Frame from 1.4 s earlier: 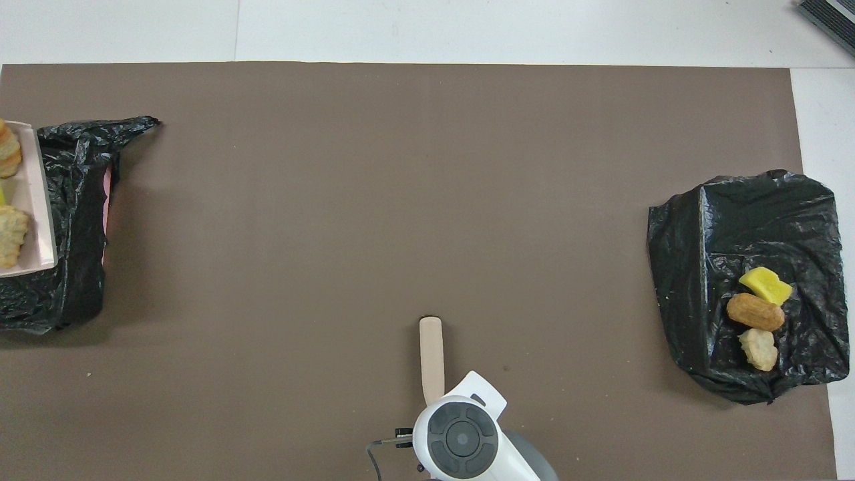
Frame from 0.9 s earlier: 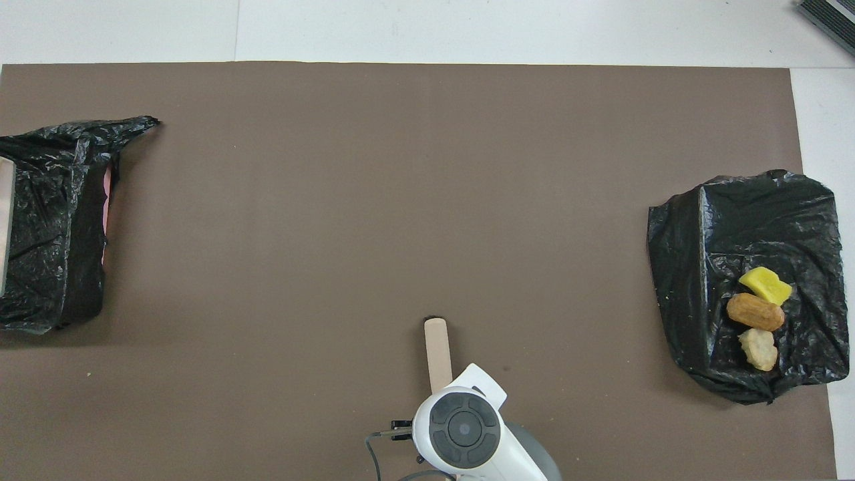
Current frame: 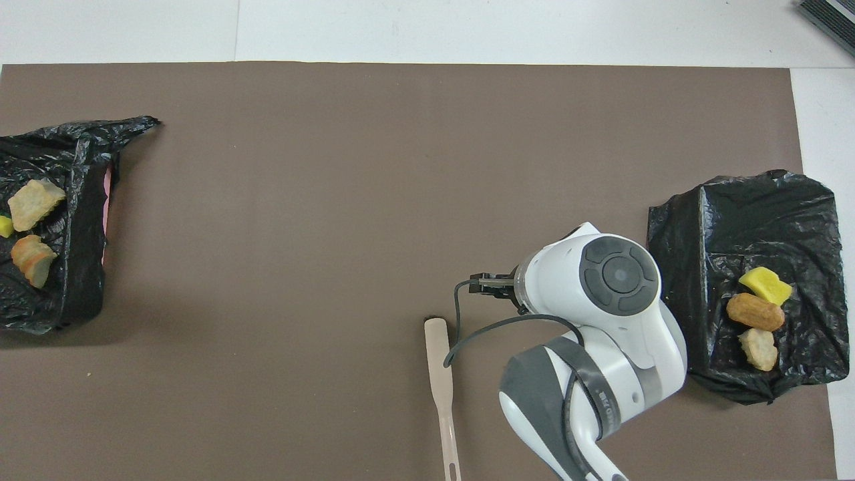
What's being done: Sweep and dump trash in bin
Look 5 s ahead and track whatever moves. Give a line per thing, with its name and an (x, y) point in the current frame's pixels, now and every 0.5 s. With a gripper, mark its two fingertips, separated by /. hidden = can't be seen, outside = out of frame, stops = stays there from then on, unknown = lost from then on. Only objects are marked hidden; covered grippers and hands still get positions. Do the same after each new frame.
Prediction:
pale pink dustpan: hidden hidden (37, 203) (82, 196) (165, 190) (277, 186) (364, 183) (399, 175) (407, 169) stops
robot's left gripper: outside outside outside outside (110, 253)/(96, 241) (262, 254)/(246, 249) (365, 238)/(348, 237) (411, 234)/(395, 234) (418, 229)/(402, 229) (427, 212)/(376, 219) (342, 175)/(288, 186)
robot's right gripper: (536, 293)/(484, 288) (544, 279)/(488, 273) (612, 273)/(549, 267) (766, 256)/(698, 249) (848, 239)/(768, 237) (846, 249)/(767, 247) (851, 258)/(773, 256) (851, 260)/(773, 258) (850, 260)/(772, 259) (831, 255)/(752, 256) (835, 253)/(756, 254)

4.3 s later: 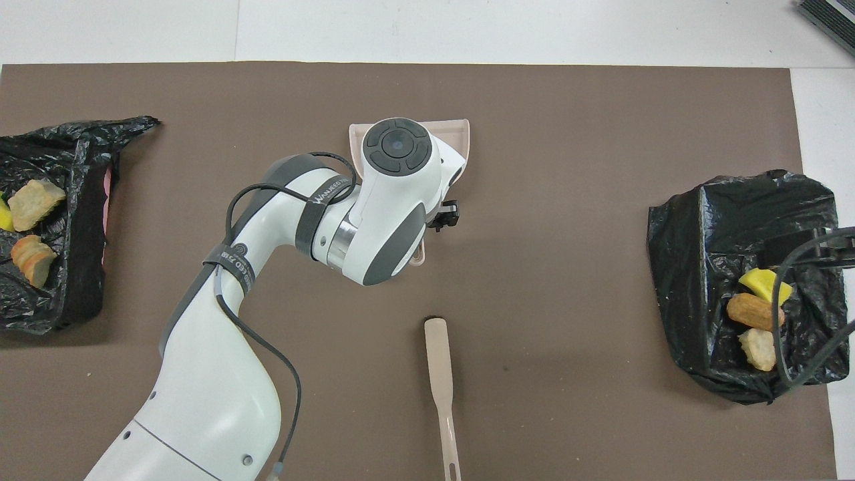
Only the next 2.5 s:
robot's left gripper: (434, 225)/(397, 229) (378, 191)/(325, 202) (274, 166)/(218, 173) (152, 185)/(89, 185) (94, 215)/(25, 213) (77, 235)/(4, 230)

